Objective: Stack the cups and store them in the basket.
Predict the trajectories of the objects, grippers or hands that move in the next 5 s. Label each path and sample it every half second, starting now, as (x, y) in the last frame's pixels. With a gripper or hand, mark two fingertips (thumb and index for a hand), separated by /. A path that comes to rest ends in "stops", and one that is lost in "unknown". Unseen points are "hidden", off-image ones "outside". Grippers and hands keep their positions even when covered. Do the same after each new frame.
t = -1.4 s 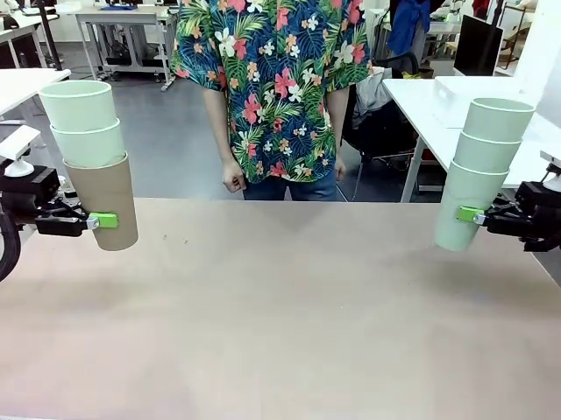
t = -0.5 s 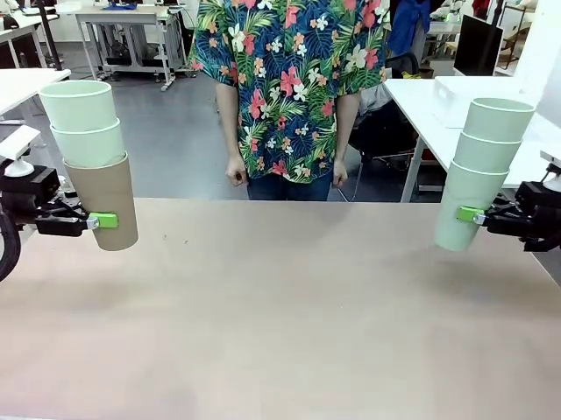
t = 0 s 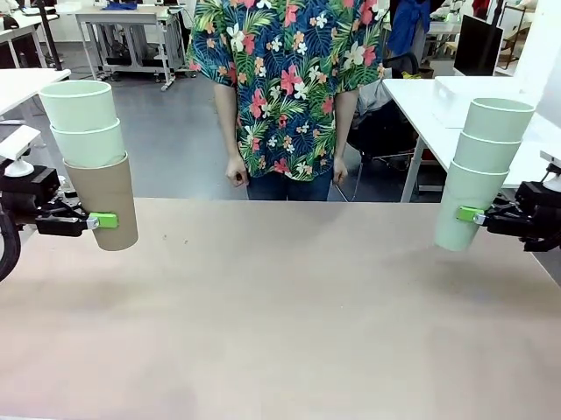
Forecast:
white plastic basket: (482, 102) (482, 102) (482, 102) (482, 102) (482, 102) (482, 102) (482, 102) (482, 102) (469, 102) (452, 101) (441, 93)
hand on the left: (246, 183)/(239, 184) (273, 181)/(267, 182) (300, 179)/(294, 180) (329, 173)/(324, 175) (362, 165)/(358, 167) (424, 136)/(420, 141) (510, 86)/(514, 93) (510, 89)/(536, 92) (509, 94)/(522, 98) (473, 96)/(470, 104) (455, 85)/(451, 94)
hand on the right: (335, 182)/(339, 184) outside outside outside outside outside (429, 88)/(422, 97) (442, 74)/(439, 94) outside (430, 70)/(425, 73) (422, 60)/(420, 69)

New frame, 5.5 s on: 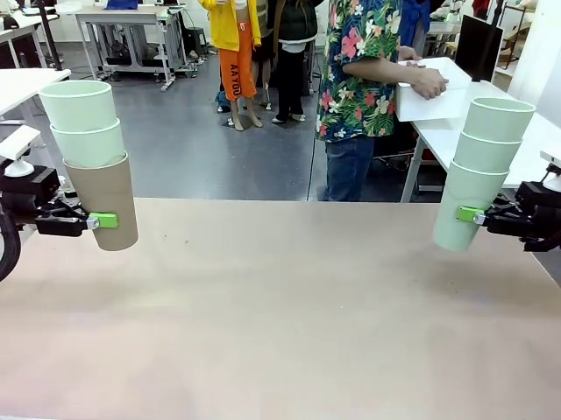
white plastic basket: (433, 90) (425, 91) (417, 106) (371, 134) (337, 152) (322, 157) (308, 162) (299, 171) (299, 186) (299, 202) (299, 206)
hand on the left: (448, 81)/(444, 90) (438, 80)/(433, 89) (412, 93)/(407, 103) (331, 118)/(328, 129) (274, 134)/(273, 145) (252, 135)/(254, 146) (231, 135)/(236, 147) (214, 141)/(221, 152) (202, 154)/(211, 163) (191, 168)/(202, 175) (189, 174)/(201, 179)
hand on the right: (421, 59)/(417, 66) (427, 61)/(420, 66) (436, 73)/(430, 83) (409, 100)/(405, 109) (391, 118)/(387, 128) (386, 125)/(382, 134) (381, 132)/(377, 140) (381, 142)/(376, 149) (389, 156)/(383, 161) (397, 171)/(390, 174) (400, 177)/(392, 179)

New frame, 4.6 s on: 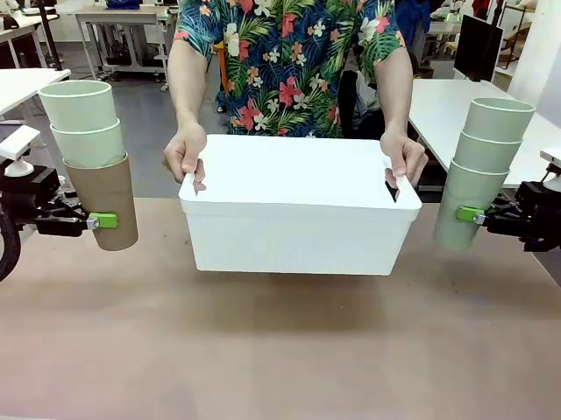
stack of one brown and two green cups: (93, 162) (93, 162) (93, 162) (93, 162) (93, 162) (93, 156) (117, 95) (189, 98) (241, 111) (264, 143) (276, 165)
hand on the left: (188, 171)/(200, 178) (190, 175)/(201, 179) (191, 180)/(203, 181) (191, 195)/(205, 196) (189, 213)/(206, 211) (184, 215)/(202, 215) stops
hand on the right: (399, 174)/(391, 177) (400, 177)/(392, 180) (402, 181)/(394, 183) (400, 162)/(394, 167) (392, 146)/(389, 155) (387, 153)/(384, 160) stops
robot's left gripper: (119, 222)/(133, 199) (119, 222)/(133, 199) (119, 222)/(133, 199) (119, 222)/(133, 199) (119, 222)/(133, 199) (117, 214)/(131, 192) (134, 167)/(145, 148) (184, 158)/(192, 137) (221, 180)/(227, 156) (239, 199)/(244, 177) (254, 211)/(258, 190)

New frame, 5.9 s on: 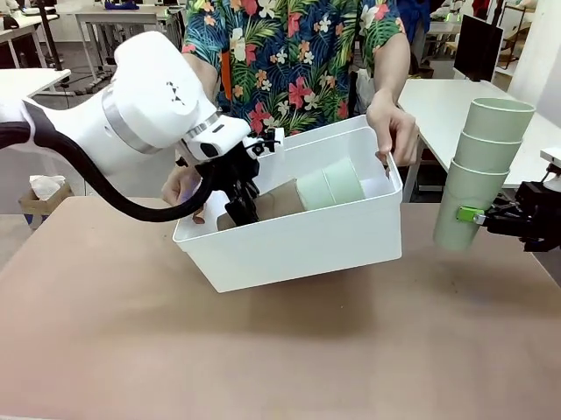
stack of one brown and two green cups: (294, 200) (295, 211) (290, 228) (285, 238) (285, 238) (284, 237) (285, 234) (286, 231) (287, 228) hidden hidden
hand on the left: (181, 207)/(198, 208) (187, 205)/(203, 204) (192, 209)/(206, 211) (193, 208)/(206, 212) (192, 202)/(204, 205) (190, 195)/(202, 197) (190, 185)/(201, 188) (190, 175)/(201, 179) (191, 165)/(202, 171) (199, 154)/(207, 161) (207, 142)/(212, 152)
hand on the right: (385, 151)/(381, 158) (388, 149)/(384, 156) (388, 159)/(385, 165) (389, 168)/(386, 172) (392, 169)/(387, 173) (395, 170)/(388, 174) (398, 170)/(390, 175) (401, 170)/(393, 175) (404, 173)/(395, 178) (405, 186)/(394, 190) (405, 200)/(393, 202)
robot's left gripper: (266, 242)/(268, 222) (271, 253)/(272, 232) (271, 253)/(273, 228) (272, 238)/(274, 213) (244, 170)/(247, 148) (127, 102)/(141, 84) (63, 125)/(83, 105) stops

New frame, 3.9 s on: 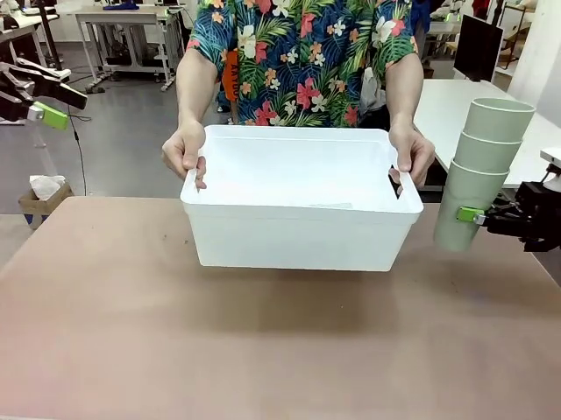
stack of three green cups: (479, 171) (479, 172) (479, 172) (475, 165) (456, 126) (437, 87) (392, 84) (355, 98) (336, 123) (317, 149) (307, 169)
hand on the left: (189, 167)/(201, 172) (197, 156)/(206, 163) (206, 145)/(211, 154) (212, 136)/(216, 148) (213, 139)/(216, 150) (213, 142)/(216, 153) (212, 145)/(215, 155) stops
hand on the right: (404, 170)/(395, 176) (405, 184)/(394, 188) (405, 197)/(393, 200) (406, 209)/(393, 209) stops
robot's right gripper: (445, 196)/(456, 210) (445, 196)/(456, 210) (445, 196)/(456, 210) (446, 195)/(456, 209) (461, 143)/(470, 156) (424, 115)/(426, 127) (378, 116)/(375, 130) (346, 139)/(340, 157) (328, 160)/(323, 180) (322, 177)/(316, 197) (322, 186)/(317, 208)

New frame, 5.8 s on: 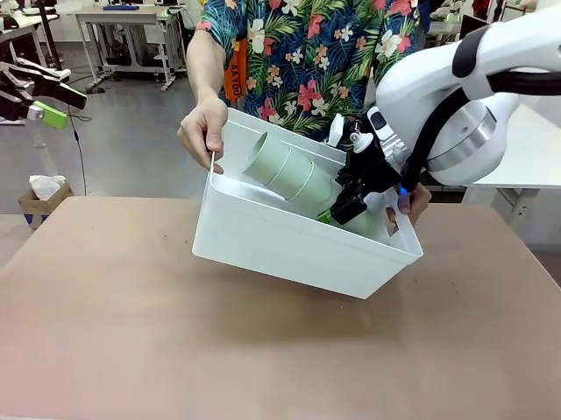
stack of three green cups: (309, 186) (313, 193) (311, 208) (308, 216) (308, 212) (311, 206) (315, 199) (315, 195) (315, 191) hidden hidden
white plastic basket: (300, 206) (300, 206) (303, 207) (298, 207) (298, 203) (301, 198) (303, 192) (301, 189) (299, 186) (297, 166) (295, 145)
hand on the left: (214, 149)/(218, 158) (214, 150)/(218, 160) (215, 152)/(219, 161) (211, 157)/(215, 165) (208, 151)/(213, 160) (203, 151)/(209, 159) (195, 152)/(205, 160) (192, 151)/(203, 158) (189, 149)/(201, 157) (198, 124)/(208, 133) (207, 100)/(216, 108)
hand on the right: (404, 212)/(391, 214) (403, 211)/(390, 214) (405, 209)/(393, 213) (400, 211)/(388, 214) (401, 205)/(389, 209) (406, 191)/(394, 197) (410, 173)/(399, 181) (408, 165)/(398, 174) (406, 157)/(396, 166) (396, 139)/(387, 149) (387, 121)/(379, 131)
robot's right gripper: (324, 200)/(318, 223) (328, 207)/(323, 231) (333, 201)/(327, 228) (341, 183)/(336, 210) (367, 144)/(364, 169) (447, 113)/(449, 132) (512, 128)/(523, 148) stops

